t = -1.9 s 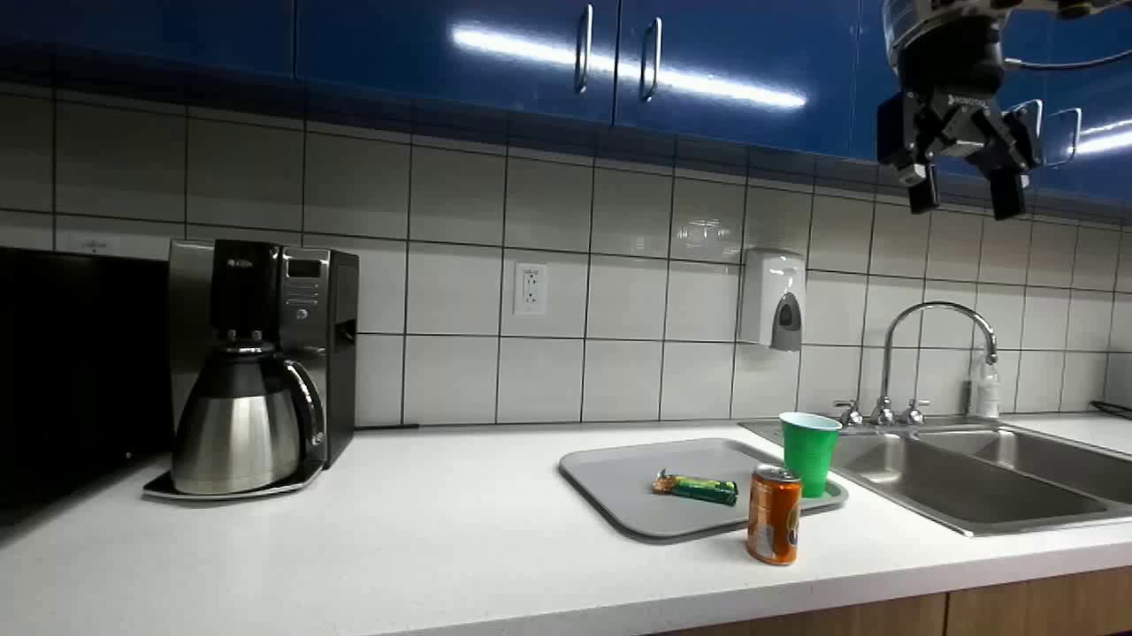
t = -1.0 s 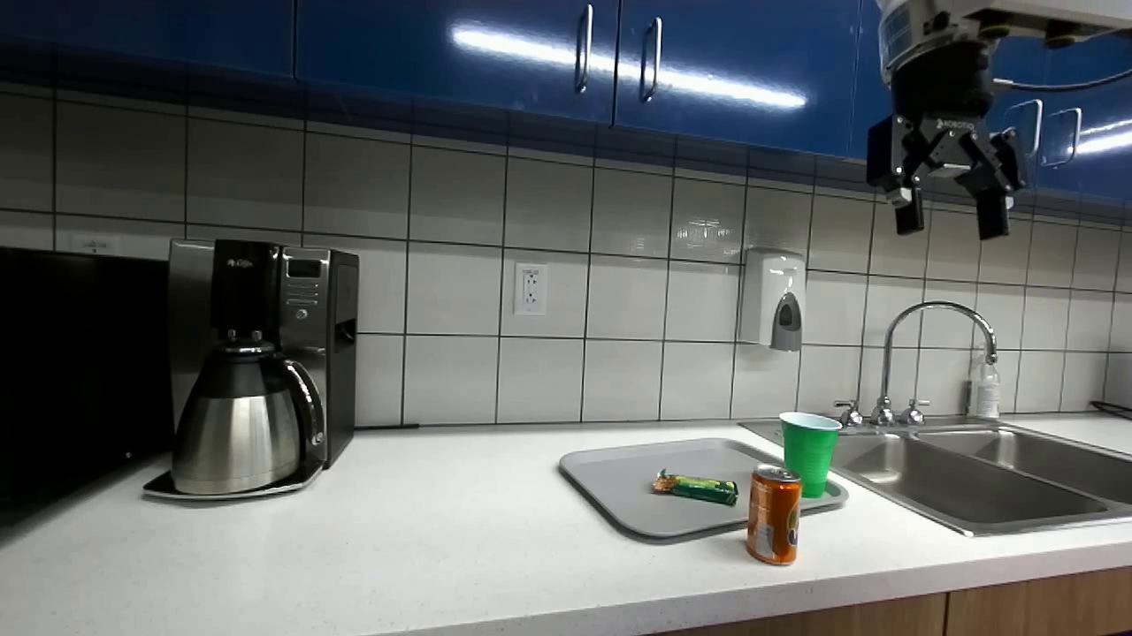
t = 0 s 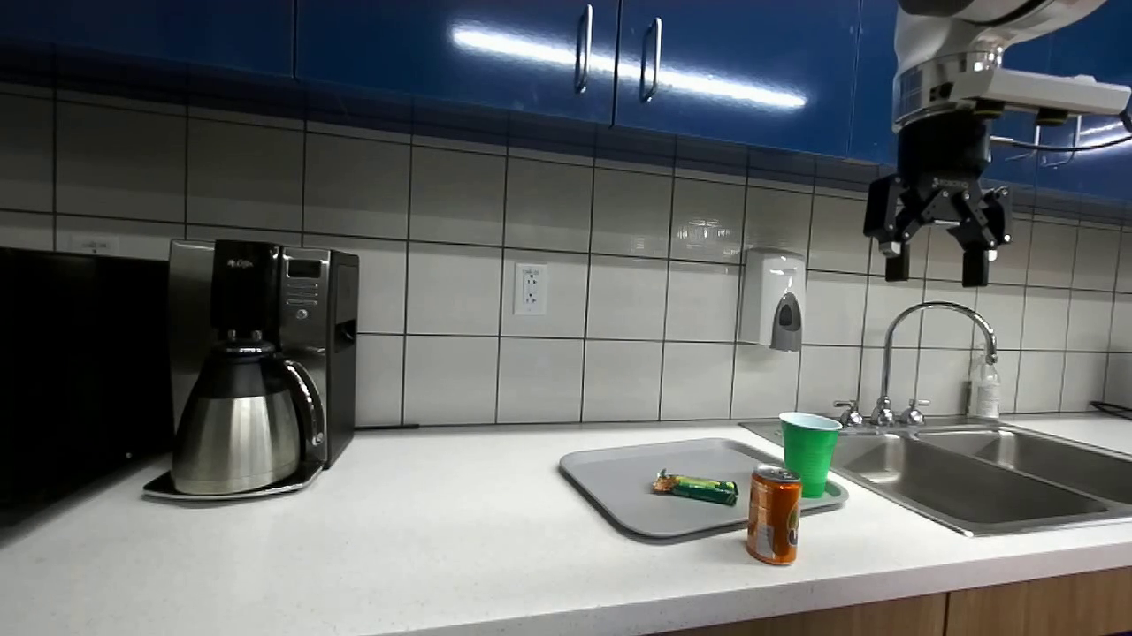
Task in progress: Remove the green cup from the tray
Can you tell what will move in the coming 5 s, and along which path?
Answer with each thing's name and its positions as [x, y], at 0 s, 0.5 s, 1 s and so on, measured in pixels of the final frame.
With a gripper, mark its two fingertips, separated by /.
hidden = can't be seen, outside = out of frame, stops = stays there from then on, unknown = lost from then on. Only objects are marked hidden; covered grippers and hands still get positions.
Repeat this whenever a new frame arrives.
gripper: [969, 286]/[902, 282] [967, 305]/[911, 300] [934, 337]/[884, 334] [899, 360]/[852, 361] [876, 375]/[831, 379] [858, 389]/[815, 394] [843, 402]/[802, 410] [829, 414]/[790, 423] [820, 421]/[781, 429] [817, 426]/[779, 435] [808, 437]/[789, 441]

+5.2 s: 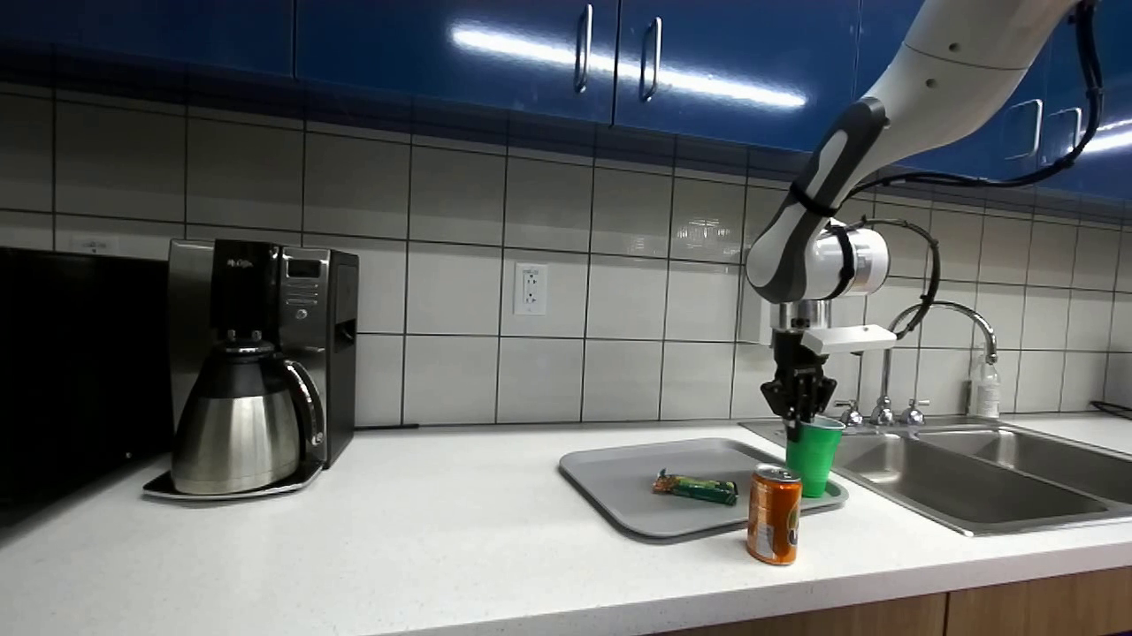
green plastic cup: [812, 454] [814, 452] [807, 444] [801, 439] [800, 429] [817, 392] [835, 359] [863, 364] [891, 369] [908, 381] [906, 406]
gripper: [803, 439]/[795, 441] [798, 439]/[797, 439] [792, 432]/[790, 432] [786, 428]/[785, 428] [785, 417]/[783, 418] [801, 355]/[799, 356] [818, 344]/[817, 345] [840, 344]/[838, 344] [872, 345]/[870, 345] [895, 359]/[893, 359] [898, 382]/[896, 382]

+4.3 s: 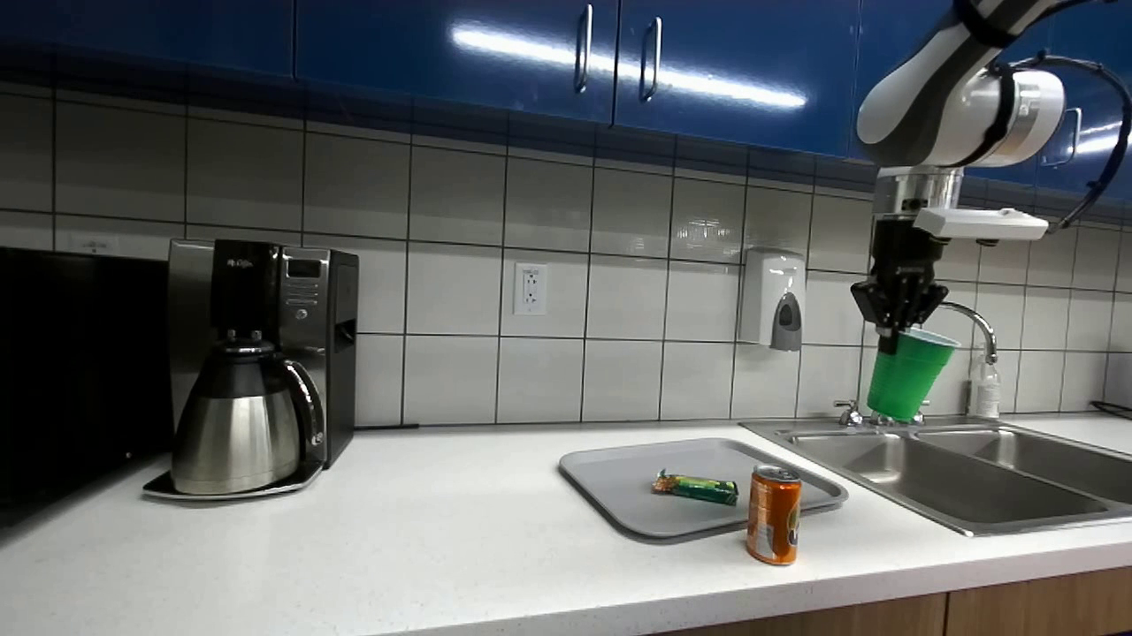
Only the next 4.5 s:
green plastic cup: [909, 373] [907, 398] [905, 423] [900, 448] [897, 465] [893, 476] [890, 489] stops
gripper: [890, 353]/[888, 353] [898, 374]/[896, 374] [890, 400]/[888, 400] [877, 428]/[875, 428] [873, 445]/[871, 446] [869, 456]/[867, 456] [881, 453]/[854, 456] [889, 432]/[837, 438] [888, 402]/[836, 407] [905, 375]/[850, 380]

